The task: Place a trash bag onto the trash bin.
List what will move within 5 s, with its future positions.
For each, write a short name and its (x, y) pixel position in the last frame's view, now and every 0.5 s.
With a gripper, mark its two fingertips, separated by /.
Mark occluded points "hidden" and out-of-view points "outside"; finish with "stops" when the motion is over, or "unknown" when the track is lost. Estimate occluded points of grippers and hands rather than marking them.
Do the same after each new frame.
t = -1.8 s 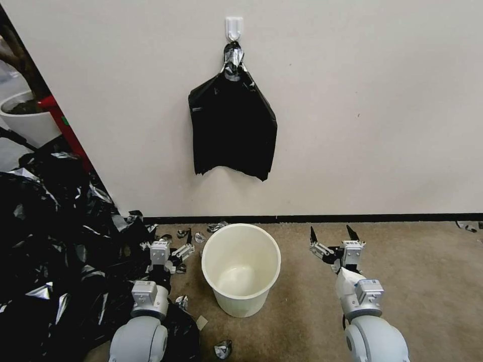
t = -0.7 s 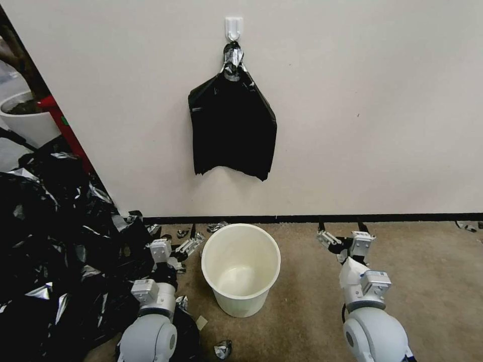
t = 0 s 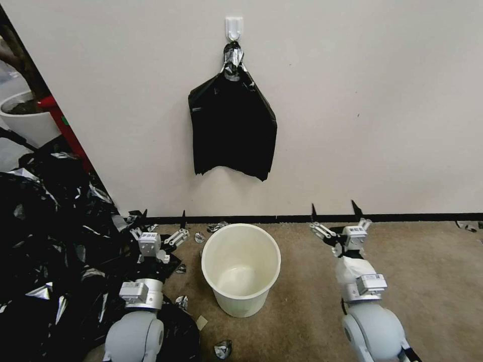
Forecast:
robot's left gripper: (148, 212)/(185, 213) (141, 220)/(178, 217) (127, 220)/(166, 217) (130, 220)/(168, 217) (132, 222)/(170, 219) (134, 223)/(172, 220) (137, 223)/(174, 221) stops
robot's right gripper: (351, 202)/(313, 205) (269, 139)/(246, 134) (240, 83)/(214, 75) (239, 84)/(214, 74) (239, 73)/(223, 64) (238, 75)/(225, 67) (238, 71)/(225, 63) (233, 65)/(232, 64) (226, 60)/(226, 60) (224, 88)/(224, 88) (222, 131)/(222, 131)

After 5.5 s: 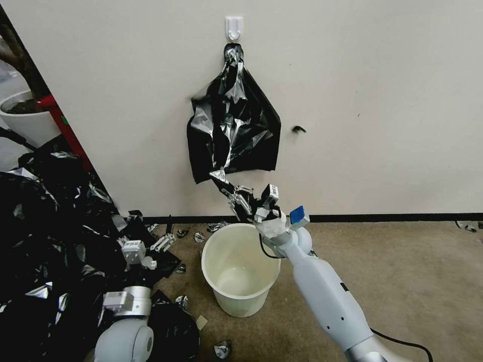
black trash bag: (231, 125) (230, 124) (229, 124) (229, 123) (228, 123) (227, 123) (230, 124) (231, 124) (230, 124) (230, 126) (230, 138)
robot's left gripper: (135, 219)/(171, 216) (156, 144)/(190, 149) (180, 118)/(213, 124) (194, 121)/(216, 125) (199, 119)/(204, 120) (205, 124)/(206, 124) (213, 124)/(213, 124) (211, 123)/(211, 123) (206, 124)/(206, 124) (203, 128)/(203, 128) (204, 146)/(204, 146)
robot's right gripper: (213, 179)/(213, 179) (216, 172)/(216, 172) (213, 170)/(213, 170) (215, 168)/(215, 168) (218, 165)/(218, 165) (268, 122)/(251, 128) (279, 109)/(245, 136) (273, 107)/(247, 137) (268, 113)/(249, 134) (269, 131)/(263, 135) (252, 155)/(252, 155)

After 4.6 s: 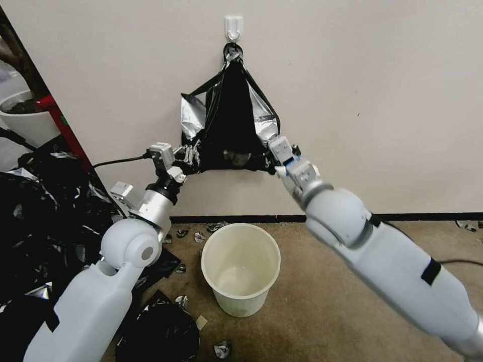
black trash bag: (230, 126) (229, 141) (230, 170) (242, 213) (246, 239) (242, 250) (239, 259) (238, 268) (237, 277) (235, 279) (231, 277)
robot's left gripper: (203, 130)/(203, 130) (202, 150)/(203, 150) (200, 153)/(201, 153) (222, 191)/(222, 191) (228, 236)/(228, 236) (211, 254)/(211, 254) (190, 269)/(190, 269) (188, 284)/(188, 284) (193, 289)/(193, 289) (189, 290)/(194, 291) (165, 281)/(189, 287)
robot's right gripper: (267, 137)/(265, 138) (253, 162)/(252, 162) (265, 170)/(265, 170) (272, 202)/(272, 202) (278, 247)/(278, 247) (278, 281)/(278, 281) (275, 291)/(275, 291) (279, 292)/(279, 292) (284, 291)/(284, 291) (287, 290)/(282, 292) (295, 306)/(271, 314)

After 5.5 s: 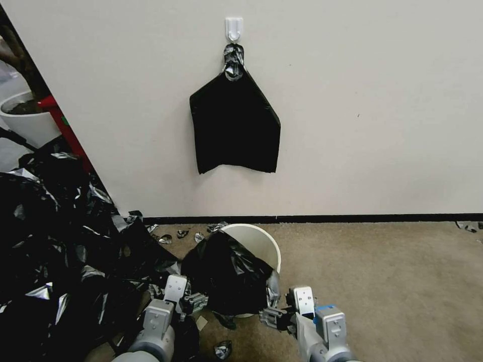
black trash bag: (228, 275) (229, 276) (229, 277) (230, 278) (231, 278) (232, 272) (232, 259) (232, 245) (239, 237) (242, 243) (251, 243)
white trash bin: (241, 268) (241, 268) (241, 268) (241, 268) (241, 268) (243, 266) (248, 258) (252, 251) (261, 251) (260, 257) (263, 258)
robot's left gripper: (167, 276)/(203, 284) (180, 281)/(216, 289) (210, 276)/(244, 286) (199, 257)/(235, 268) (181, 249)/(220, 257) (180, 244)/(220, 251) (178, 246)/(218, 251) (175, 246)/(214, 250) (170, 243)/(208, 245) (155, 230)/(193, 231) (137, 222)/(173, 221)
robot's right gripper: (296, 293)/(260, 300) (289, 279)/(256, 275) (284, 273)/(252, 270) (285, 226)/(253, 229) (286, 218)/(260, 224) (282, 228)/(261, 235) (270, 239)/(262, 242) (282, 246)/(280, 245) (295, 252)/(293, 250) (301, 249)/(290, 243) (287, 230)/(258, 227)

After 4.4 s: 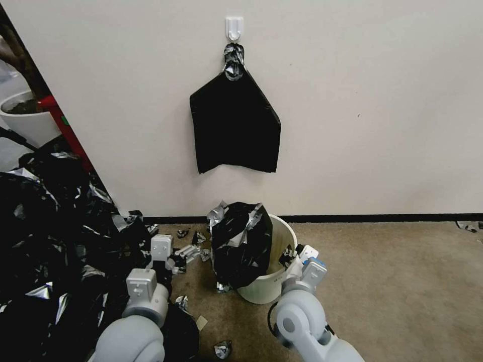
black trash bag: (239, 243) (251, 243) (252, 243) (252, 244) (250, 244) (250, 244) (251, 243) (250, 243) (249, 243) (247, 244) (245, 246)
robot's left gripper: (160, 233)/(197, 234) (138, 221)/(174, 220) (134, 226)/(170, 225) (137, 226)/(173, 224) (136, 227)/(172, 225) (138, 228)/(174, 227) (139, 228)/(175, 227) (140, 227)/(175, 226) (139, 227)/(175, 225) (160, 221)/(192, 222) (207, 232)/(233, 232)
robot's right gripper: (296, 251)/(289, 247) (290, 228)/(264, 221) (287, 228)/(258, 228) (289, 234)/(259, 233) (278, 239)/(263, 238) (280, 234)/(267, 234) (289, 239)/(264, 237) (282, 241)/(273, 240) (276, 239)/(276, 239) (260, 233)/(260, 233) (260, 230)/(260, 230)

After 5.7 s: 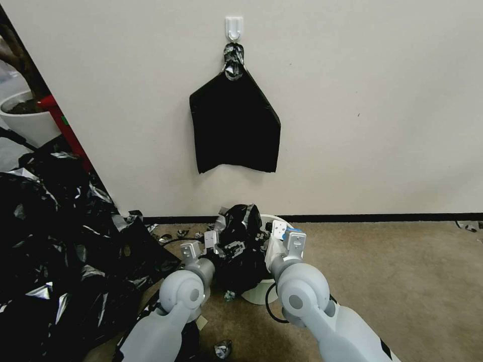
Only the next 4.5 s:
black trash bag: (242, 250) (241, 251) (240, 252) (239, 253) (239, 253) (239, 254) (242, 250) (245, 245) (247, 233) (248, 221)
white trash bin: (261, 258) (261, 258) (261, 257) (260, 257) (262, 257) (264, 257) (263, 256) (261, 254) (256, 252) (251, 250)
robot's left gripper: (224, 244)/(246, 239) (224, 246)/(242, 242) (231, 246)/(235, 245) (229, 247)/(231, 247) (231, 247)/(233, 246) (232, 246)/(233, 246) (231, 247)/(233, 246) (230, 247)/(231, 247) (221, 232)/(222, 232) (217, 224)/(219, 224)
robot's right gripper: (258, 231)/(257, 231) (258, 231)/(258, 231) (269, 228)/(269, 228) (260, 235)/(254, 235) (268, 242)/(246, 248) (264, 248)/(250, 251) (261, 247)/(261, 247) (266, 234)/(266, 234) (266, 213)/(266, 213) (282, 209)/(282, 208)

